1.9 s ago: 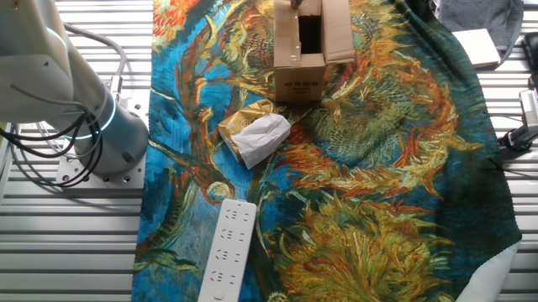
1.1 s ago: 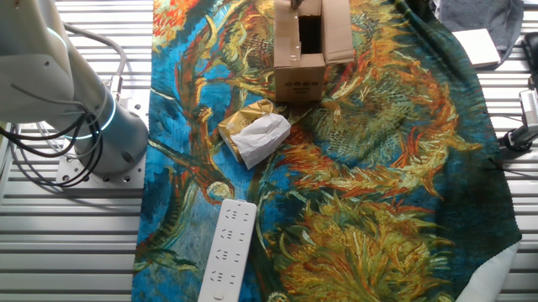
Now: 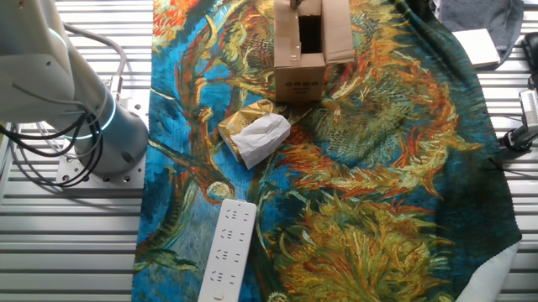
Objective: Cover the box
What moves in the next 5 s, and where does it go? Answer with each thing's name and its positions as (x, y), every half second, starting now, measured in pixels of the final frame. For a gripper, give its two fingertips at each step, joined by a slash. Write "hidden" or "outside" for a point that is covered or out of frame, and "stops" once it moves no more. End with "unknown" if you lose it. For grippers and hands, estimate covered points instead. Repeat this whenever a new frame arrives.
robot gripper: (293, 8)/(296, 8) (293, 8)/(296, 8) (293, 8)/(296, 8) (293, 8)/(296, 8) outside outside (368, 12)/(372, 13) (357, 15)/(360, 16) (342, 15)/(345, 16) (329, 11)/(332, 13) (314, 12)/(317, 13)

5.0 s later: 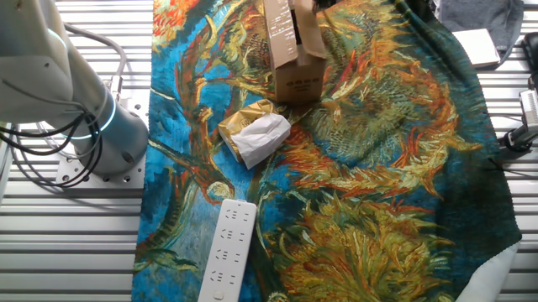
robot gripper: (314, 12)/(317, 13) (310, 11)/(313, 13) (307, 11)/(310, 13) (303, 12)/(306, 14) (300, 14)/(303, 14) stops

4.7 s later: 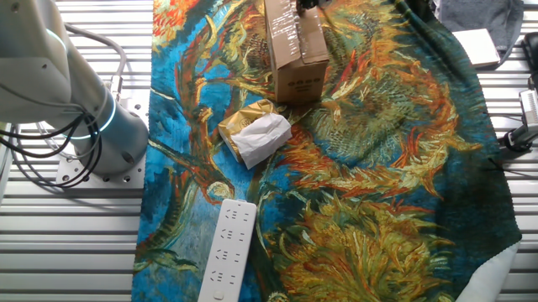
robot gripper: (298, 14)/(302, 15) (298, 10)/(301, 11) (297, 5)/(300, 6) (295, 3)/(298, 4) (292, 1)/(295, 2) (284, 4)/(287, 5) (283, 2)/(287, 3) outside outside outside outside

